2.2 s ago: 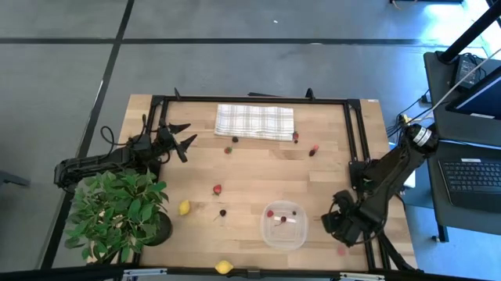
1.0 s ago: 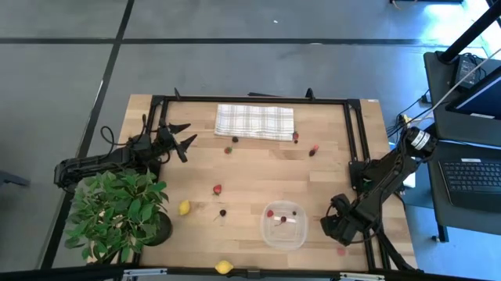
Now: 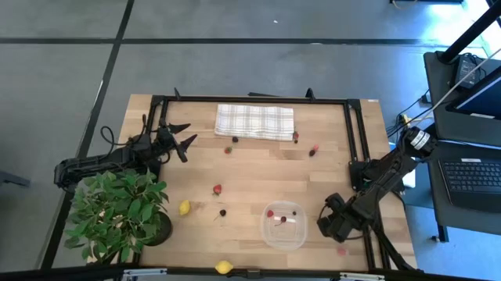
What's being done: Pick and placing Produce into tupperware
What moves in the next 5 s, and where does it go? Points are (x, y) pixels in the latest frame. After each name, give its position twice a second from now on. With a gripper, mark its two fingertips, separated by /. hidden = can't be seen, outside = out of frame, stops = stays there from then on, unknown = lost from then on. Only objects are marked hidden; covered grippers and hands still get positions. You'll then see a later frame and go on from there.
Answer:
robot's right gripper: (335, 223)/(338, 221) (313, 211)/(316, 209) (291, 210)/(293, 206) (278, 216)/(279, 212) (279, 218)/(279, 214) (278, 220)/(279, 213) (283, 223)/(285, 213) (317, 236)/(325, 230) (339, 253)/(348, 248) (339, 252)/(347, 246) (336, 256)/(345, 250)

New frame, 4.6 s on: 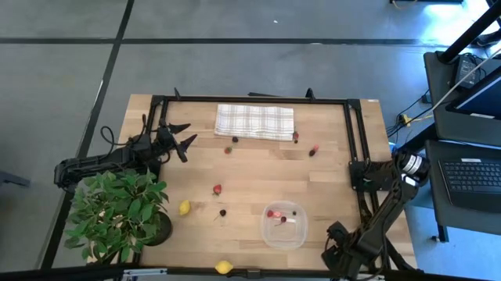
robot's right gripper: (337, 253)/(346, 247) (336, 257)/(344, 251) (337, 254)/(345, 247) (339, 253)/(344, 249) (334, 246)/(337, 243) (321, 223)/(323, 220) (283, 217)/(283, 213) (275, 229)/(275, 225) (275, 229)/(275, 225) (275, 230)/(276, 223) (278, 229)/(277, 219)

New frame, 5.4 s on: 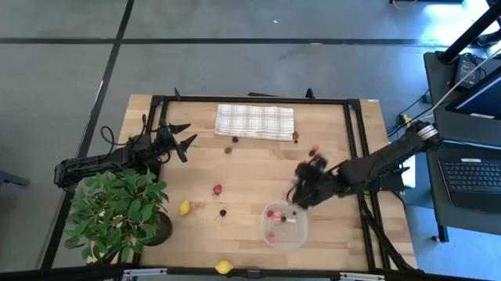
robot's right gripper: (293, 181)/(297, 173) (306, 149)/(314, 145) (317, 149)/(325, 146) (312, 153)/(319, 152) (310, 155)/(317, 153) (307, 153)/(314, 151) (307, 154)/(314, 153) (308, 155)/(314, 153) (308, 155)/(313, 153) (291, 153)/(295, 151) (274, 193)/(275, 189)

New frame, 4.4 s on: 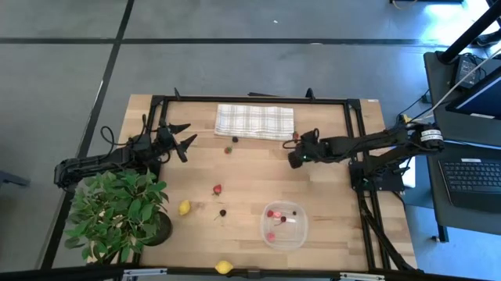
robot's right gripper: (298, 152)/(302, 150) (273, 184)/(274, 179) (280, 222)/(280, 217) (281, 232)/(283, 228) (281, 233)/(283, 228) (281, 233)/(283, 228) (281, 233)/(283, 228) (281, 233)/(283, 228) (281, 233)/(283, 227) (280, 230)/(282, 222) (302, 172)/(309, 168)

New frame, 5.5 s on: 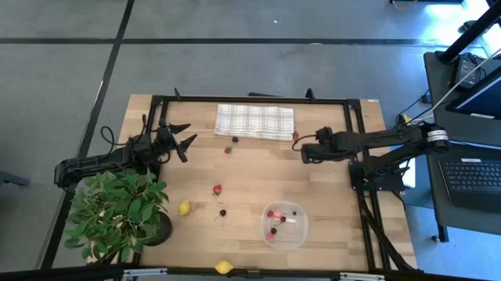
robot's right gripper: (317, 151)/(325, 149) (312, 146)/(321, 145) (312, 147)/(320, 146) (311, 149)/(319, 148) (312, 149)/(318, 148) (309, 149)/(313, 148) (281, 173)/(283, 170) (283, 214)/(283, 210) (288, 230)/(289, 226) stops

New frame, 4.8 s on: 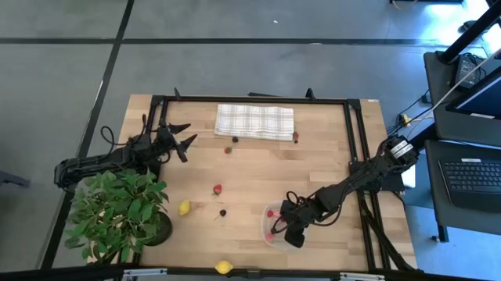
robot's right gripper: (288, 231)/(290, 226) (288, 232)/(290, 225) (279, 201)/(283, 195) (290, 151)/(296, 147) (293, 145)/(299, 142) (295, 145)/(301, 143) (296, 143)/(302, 140) (295, 142)/(301, 140) (293, 143)/(299, 140) stops

